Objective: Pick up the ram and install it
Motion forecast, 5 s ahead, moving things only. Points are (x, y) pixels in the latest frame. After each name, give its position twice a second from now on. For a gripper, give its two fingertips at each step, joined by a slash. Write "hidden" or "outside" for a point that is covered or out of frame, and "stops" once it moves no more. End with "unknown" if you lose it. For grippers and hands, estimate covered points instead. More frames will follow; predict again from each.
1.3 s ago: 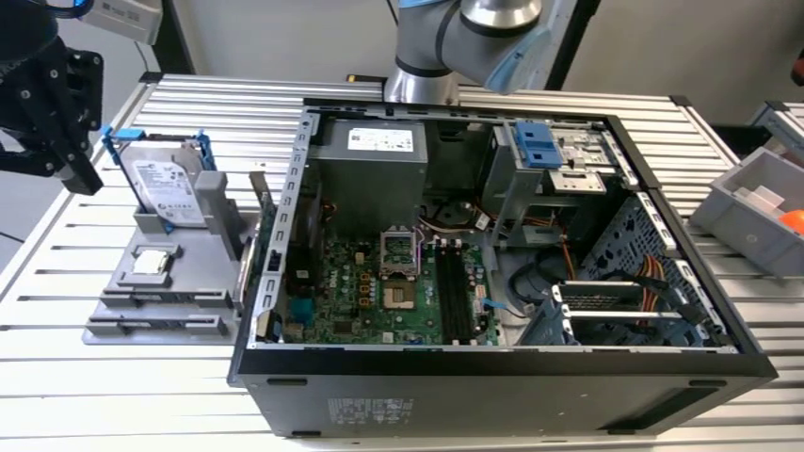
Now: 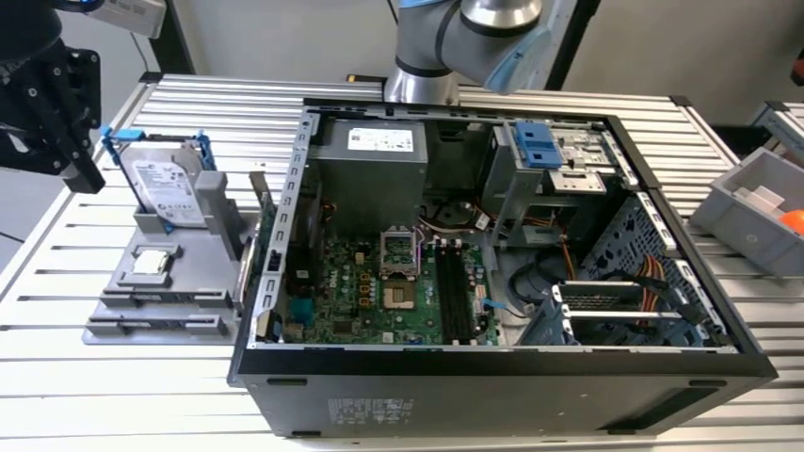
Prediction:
gripper: (89, 188)/(89, 188) (91, 187)/(91, 187) (92, 187)/(92, 187) (92, 187)/(92, 187) (93, 186)/(93, 186) (94, 184)/(94, 184) (95, 182)/(95, 182) (95, 182)/(95, 182) (95, 182)/(95, 182) (109, 137)/(64, 209) (109, 137)/(64, 209)

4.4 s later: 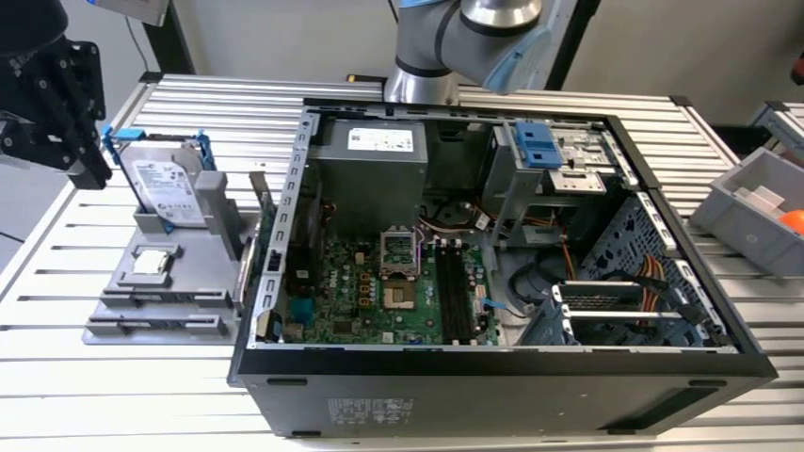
gripper: (109, 137)/(64, 209) (109, 137)/(64, 209) (109, 137)/(64, 209) (110, 138)/(66, 210) (111, 141)/(70, 213) (111, 143)/(72, 215) (112, 144)/(73, 216) (114, 148)/(76, 220) (117, 153)/(79, 225) stops

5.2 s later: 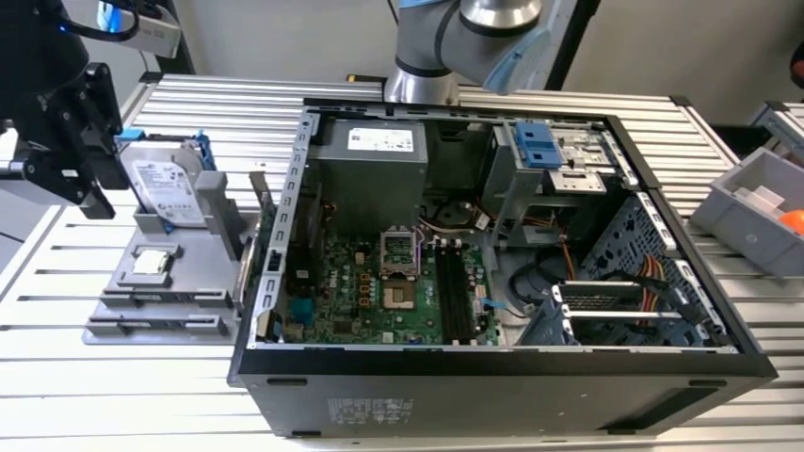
gripper: (120, 159)/(84, 230) (122, 162)/(86, 233) (124, 165)/(88, 237) (126, 169)/(91, 240) (128, 172)/(93, 243) (130, 177)/(97, 248) (132, 181)/(99, 251) (133, 185)/(101, 257) (133, 193)/(100, 266) (133, 199)/(100, 272) (132, 202)/(99, 275)

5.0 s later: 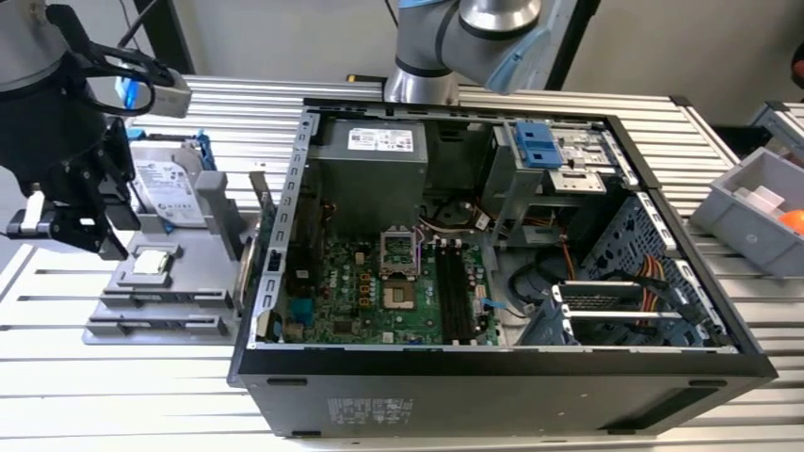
gripper: (132, 202)/(99, 275) (131, 205)/(98, 278) (132, 207)/(99, 281) (133, 209)/(101, 283) (134, 212)/(102, 285) (134, 215)/(103, 288) (136, 218)/(105, 291) (138, 222)/(108, 294) (139, 225)/(109, 297) (141, 229)/(111, 301) (143, 233)/(114, 304)

